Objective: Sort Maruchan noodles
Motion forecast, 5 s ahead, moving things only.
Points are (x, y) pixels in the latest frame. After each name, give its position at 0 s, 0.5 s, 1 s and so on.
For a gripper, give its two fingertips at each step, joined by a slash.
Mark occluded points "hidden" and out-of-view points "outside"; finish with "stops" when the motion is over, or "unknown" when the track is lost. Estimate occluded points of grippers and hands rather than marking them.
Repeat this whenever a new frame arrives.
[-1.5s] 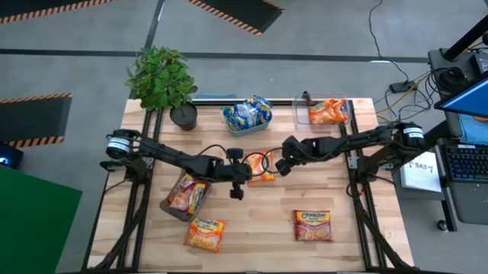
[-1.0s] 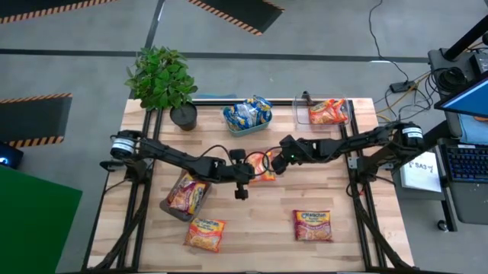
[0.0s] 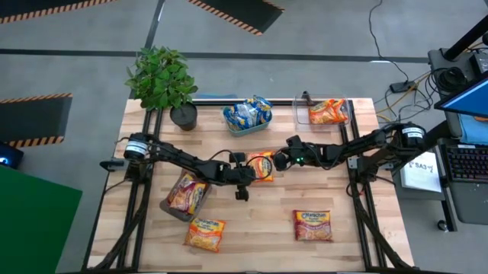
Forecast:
orange Maruchan noodle packet: (259, 167) (258, 167) (258, 167) (257, 167) (256, 167) (256, 167) (257, 160) (267, 143) (306, 105) (310, 106) (312, 106)
robot's left gripper: (250, 175)/(250, 176) (250, 175)/(250, 176) (250, 175)/(250, 176) (250, 175)/(250, 176) (250, 175)/(251, 176) (249, 174)/(249, 176) (243, 160)/(244, 162) (243, 164)/(243, 166) (244, 166)/(244, 168) stops
robot's right gripper: (270, 156)/(279, 151) (259, 164)/(266, 159) (252, 166)/(258, 161) (251, 167)/(257, 161) (252, 166)/(256, 162) (253, 164)/(253, 163) (254, 157)/(254, 157) (264, 142)/(264, 142) (318, 96)/(318, 96) (322, 91)/(322, 91) (322, 104)/(322, 104)

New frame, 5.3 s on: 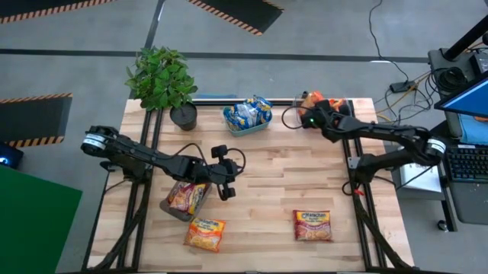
dark red Maruchan noodle packet: (313, 226) (313, 226) (313, 226) (313, 226) (298, 215) (274, 196) (269, 188) (265, 183) stops
robot's left gripper: (242, 168)/(242, 170) (243, 171)/(243, 173) (241, 181)/(242, 183) (241, 186)/(241, 188) (241, 187)/(242, 189) (244, 185)/(244, 187) (248, 190)/(249, 192) (251, 194)/(251, 195) stops
robot's right gripper: (319, 108)/(323, 107) (310, 117)/(318, 114) (289, 163)/(291, 157) (305, 229)/(306, 227) (313, 222)/(314, 220) (273, 183)/(274, 182) (287, 179)/(288, 177) (299, 171)/(307, 165) (282, 172)/(291, 165) (270, 173)/(278, 167) (262, 179)/(268, 173)

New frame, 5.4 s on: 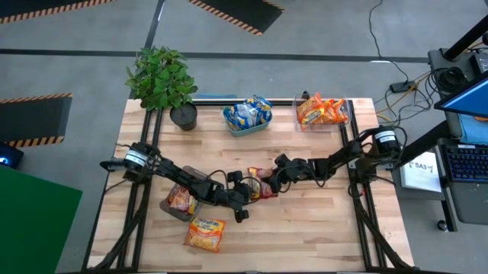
dark red Maruchan noodle packet: (263, 183) (259, 179) (255, 174) (235, 171) (211, 176) (192, 184) (187, 189) stops
robot's left gripper: (254, 193)/(254, 195) (253, 193)/(254, 195) (247, 185)/(248, 187) (233, 174)/(234, 176) (210, 148)/(211, 150) (205, 145)/(207, 147) (204, 148)/(205, 150) (203, 149)/(204, 151) (203, 149)/(204, 151) (202, 151)/(203, 153) (198, 154)/(199, 156)
robot's right gripper: (260, 180)/(264, 176) (262, 179)/(262, 179) (258, 172)/(259, 172) (241, 169)/(241, 169) (216, 170)/(216, 170) (196, 180)/(196, 180) (188, 188)/(188, 188) (185, 190)/(185, 190) (185, 192)/(185, 192) (186, 191)/(187, 190) (191, 188)/(194, 180)

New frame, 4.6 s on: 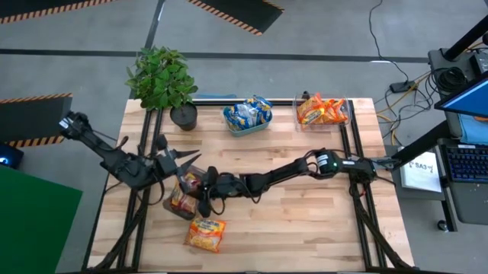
robot's right gripper: (187, 192)/(188, 188) (193, 185)/(197, 177) (193, 174)/(195, 169) (186, 176)/(186, 176) (188, 179)/(188, 179) (183, 187)/(183, 187) (185, 188)/(185, 188) (182, 201)/(182, 201) (178, 192)/(178, 192) (181, 184)/(181, 184) (182, 184)/(182, 184)

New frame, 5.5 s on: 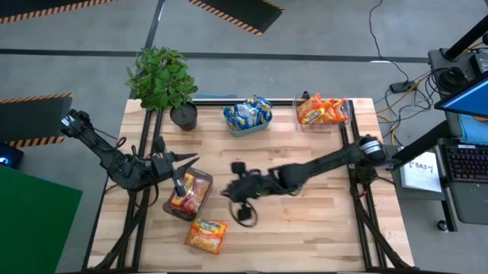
orange Maruchan noodle packet: (206, 235) (206, 235) (206, 235) (206, 235) (206, 235) (206, 235) (206, 235) (210, 237) (236, 221) (251, 211) (251, 211)
robot's left gripper: (198, 155)/(199, 157) (218, 184)/(218, 186) (210, 232)/(210, 234) (214, 248)/(214, 250) (222, 246)/(221, 248) (238, 231)/(237, 233) (222, 225)/(221, 226) (217, 236)/(216, 238) (252, 192)/(251, 193) (250, 199)/(249, 200) (252, 209)/(251, 211)
robot's right gripper: (220, 193)/(220, 192) (254, 198)/(254, 198) (266, 190)/(266, 189) (266, 190)/(266, 190) (266, 190)/(266, 190) (265, 189)/(265, 189) (265, 189)/(265, 189) (265, 189)/(265, 189) (266, 189)/(265, 189) (279, 201)/(279, 201) (280, 207)/(280, 207)

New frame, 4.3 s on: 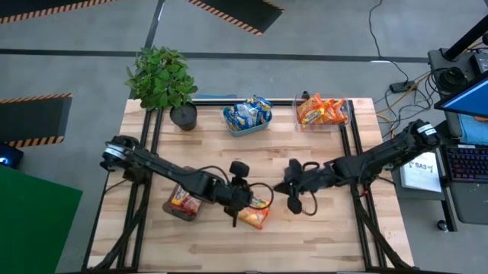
orange Maruchan noodle packet: (251, 211) (251, 211) (252, 211) (252, 211) (256, 191) (258, 175) stops
robot's left gripper: (250, 186)/(250, 188) (248, 208)/(248, 210) (256, 194)/(255, 196) (250, 192)/(250, 194) (249, 194)/(249, 196) (252, 184)/(251, 186) (248, 182)/(248, 184) (248, 179)/(248, 181) stops
robot's right gripper: (273, 190)/(273, 189) (281, 207)/(281, 207) (278, 205)/(278, 204) (276, 201)/(276, 200) (274, 198)/(274, 198) (274, 179)/(274, 179) (272, 174)/(272, 174) (269, 172)/(270, 170) (265, 172)/(272, 166) (256, 174)/(262, 168) (248, 177)/(252, 170)

